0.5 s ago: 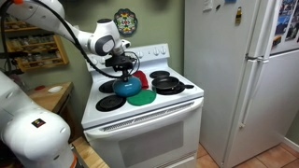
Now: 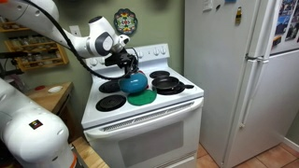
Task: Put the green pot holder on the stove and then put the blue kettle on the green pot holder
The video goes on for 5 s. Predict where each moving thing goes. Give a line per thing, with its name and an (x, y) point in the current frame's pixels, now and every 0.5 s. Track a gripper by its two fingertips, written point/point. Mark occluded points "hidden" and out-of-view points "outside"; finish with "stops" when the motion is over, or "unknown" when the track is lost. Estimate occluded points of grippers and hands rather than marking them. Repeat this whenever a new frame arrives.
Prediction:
blue kettle: (133, 81) (134, 84) (135, 86) (137, 88) (139, 86) (139, 87) stops
gripper: (132, 69)/(132, 69) (134, 71)/(134, 71) (134, 75)/(134, 75) (137, 74)/(137, 74) (139, 72)/(139, 72) (139, 73)/(139, 73) (140, 75)/(140, 75) (141, 74)/(137, 75) (141, 69)/(131, 73) (140, 67)/(129, 72) (139, 64)/(128, 68)

